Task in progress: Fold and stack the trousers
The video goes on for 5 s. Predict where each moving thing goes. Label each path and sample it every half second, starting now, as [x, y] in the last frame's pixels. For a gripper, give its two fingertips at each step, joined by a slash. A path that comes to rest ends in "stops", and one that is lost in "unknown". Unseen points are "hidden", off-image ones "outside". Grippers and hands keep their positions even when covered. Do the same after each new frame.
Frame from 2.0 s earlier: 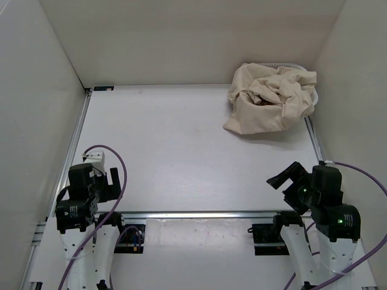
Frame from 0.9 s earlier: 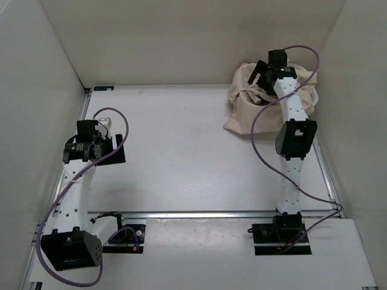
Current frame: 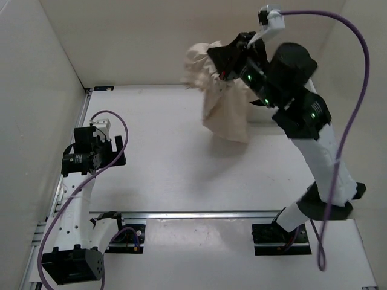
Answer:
beige trousers: [221, 92] [185, 153] [189, 157] [190, 157] [172, 144] [160, 139] [181, 152] [192, 159] [188, 169] [186, 171] [181, 151]
robot's left gripper: [103, 160]/[124, 158] [97, 143]/[119, 140] [129, 173]/[148, 178] [144, 200]/[158, 211] [142, 174]/[142, 174] [113, 127]/[121, 127] [97, 164]/[117, 159] [120, 156]/[136, 151] [97, 204]/[114, 196] [114, 184]/[131, 176] [113, 155]/[113, 155]
robot's right gripper: [212, 47]/[212, 47] [227, 118]/[241, 127] [242, 161]/[261, 169] [234, 167]/[248, 170] [224, 150]/[224, 150] [248, 149]/[248, 149] [270, 173]/[270, 173] [268, 170]/[268, 170] [288, 188]/[288, 188] [283, 182]/[283, 182] [283, 160]/[283, 160]

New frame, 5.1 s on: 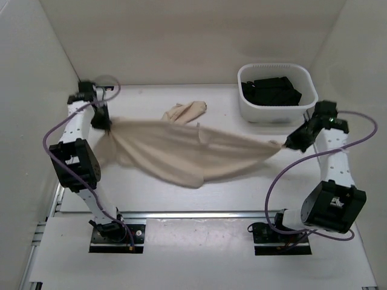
beige trousers: [180, 147] [184, 130] [191, 150] [191, 150] [191, 150] [189, 151] [185, 160] [187, 179] [187, 180] [187, 181] [188, 183]
robot's left gripper: [108, 130]/[108, 130] [102, 174]/[121, 170] [100, 144]/[117, 140] [126, 164]/[140, 166] [129, 166]/[141, 169] [110, 133]/[110, 133] [77, 199]/[77, 199] [68, 208]/[81, 193] [136, 114]/[153, 114] [176, 143]/[176, 143] [151, 126]/[168, 129]
robot's right gripper: [285, 146]/[285, 146] [280, 161]/[280, 161] [277, 177]/[277, 177] [277, 177]/[277, 177] [277, 178]/[277, 178] [285, 164]/[285, 164] [292, 185]/[292, 185] [299, 178]/[308, 199] [249, 141]/[268, 149] [262, 162]/[262, 162] [271, 160]/[271, 160]

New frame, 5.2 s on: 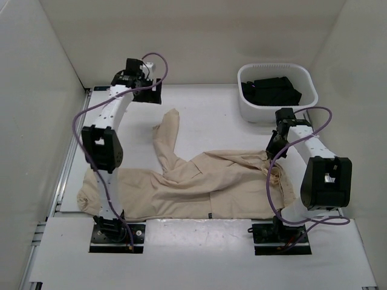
beige trousers: [188, 184] [187, 183] [185, 184] [184, 185] [184, 184] [184, 184] [183, 180] [182, 176] stops
robot's left gripper: [144, 102]/[161, 104] [162, 138]/[162, 138] [94, 137]/[94, 137] [100, 134]/[115, 134] [71, 141]/[91, 136] [89, 176]/[102, 169] [85, 141]/[85, 141] [85, 124]/[85, 124] [98, 112]/[115, 111] [65, 125]/[81, 119] [82, 148]/[98, 141]
robot's right gripper: [269, 159]/[269, 159] [271, 159]/[271, 159] [285, 155]/[285, 155] [281, 157]/[281, 157] [279, 159]/[279, 159] [278, 162]/[278, 162] [286, 142]/[286, 142] [282, 169]/[282, 169] [279, 154]/[279, 154] stops

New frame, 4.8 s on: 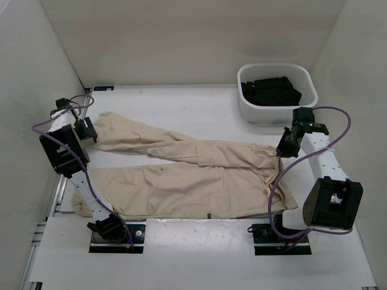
beige trousers: [181, 175] [186, 172] [191, 169] [185, 185] [186, 189] [188, 191] [190, 191] [190, 178] [188, 161] stops
robot's left gripper: [80, 147]/[95, 141] [89, 141]/[97, 138] [90, 132]/[90, 132] [73, 176]/[73, 176] [68, 189]/[68, 189] [71, 213]/[86, 200] [99, 193]/[110, 189] [104, 184]/[116, 183] [103, 169]/[116, 167] stops
robot's right gripper: [278, 155]/[278, 155] [279, 155]/[279, 155] [295, 130]/[295, 130] [298, 174]/[298, 174] [309, 175]/[309, 175] [315, 181]/[329, 200] [254, 187]/[255, 187] [255, 165]/[257, 166] [272, 141]/[285, 151] [277, 167]/[290, 179] [294, 151]/[294, 151]

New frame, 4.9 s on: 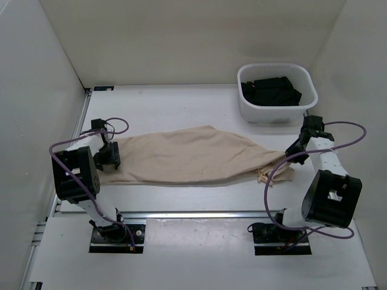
robot's right gripper: [289, 160]/[289, 160] [292, 144]/[303, 154] [284, 162]/[293, 172] [283, 156]/[284, 158] [295, 137]/[295, 137] [299, 122]/[303, 124] [269, 151]/[269, 151] [276, 145]/[276, 145] [285, 148]/[285, 148] [288, 171]/[288, 171] [297, 135]/[303, 145]

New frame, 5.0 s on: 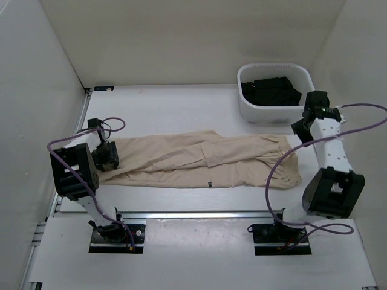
robot's left gripper: [104, 172]/[116, 169] [104, 172]/[116, 169] [104, 172]/[116, 169] [104, 172]/[116, 169] [104, 172]/[116, 169] [104, 172]/[116, 169] [105, 172]/[116, 169] [105, 172]/[116, 169] [105, 172]/[116, 169] [104, 171]/[115, 168] [152, 124]/[167, 128]
robot's right gripper: [296, 134]/[303, 144] [278, 139]/[285, 147] [281, 146]/[281, 146] [283, 154]/[287, 159] [292, 162]/[299, 181] [280, 159]/[284, 178] [282, 135]/[282, 135] [282, 182]/[284, 187] [286, 169]/[291, 182] [290, 166]/[290, 166] [288, 170]/[288, 170]

